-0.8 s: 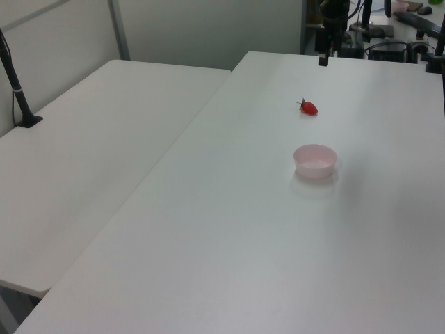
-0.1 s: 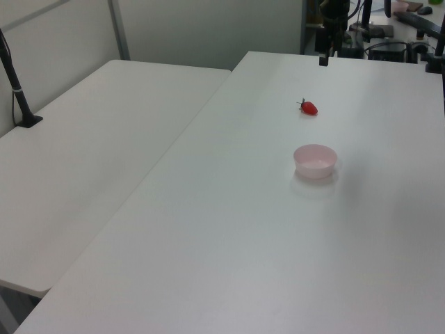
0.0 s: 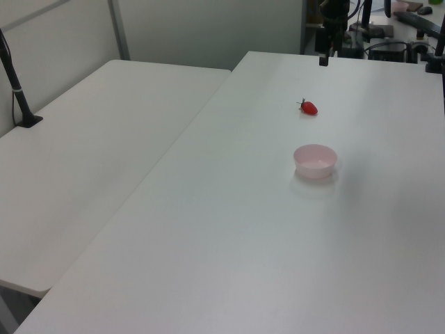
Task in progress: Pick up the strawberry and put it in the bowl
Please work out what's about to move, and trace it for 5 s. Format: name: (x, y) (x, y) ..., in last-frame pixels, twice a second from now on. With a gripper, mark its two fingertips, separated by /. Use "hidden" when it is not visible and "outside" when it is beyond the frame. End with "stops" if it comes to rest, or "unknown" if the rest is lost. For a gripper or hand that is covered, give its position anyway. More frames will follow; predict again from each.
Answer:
gripper: (337, 51)/(324, 66) (342, 48)/(326, 61) (334, 67)/(317, 76) (321, 96)/(306, 104) (313, 103)/(300, 111) (313, 106)/(302, 113) (312, 107)/(304, 112) (310, 106)/(302, 112) (321, 97)/(310, 110) (313, 108)/(304, 119) (309, 110)/(304, 117)

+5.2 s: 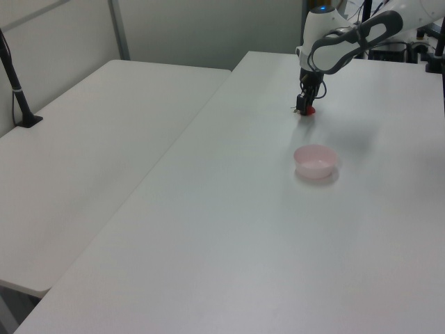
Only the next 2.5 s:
red strawberry: (306, 110) (301, 108) (312, 118) (314, 155) (313, 165) (313, 165)
gripper: (308, 111)/(304, 116) (301, 109)/(298, 115) (314, 119)/(312, 125) (322, 128)/(322, 144) (319, 105)/(312, 123) (330, 58)/(318, 73)

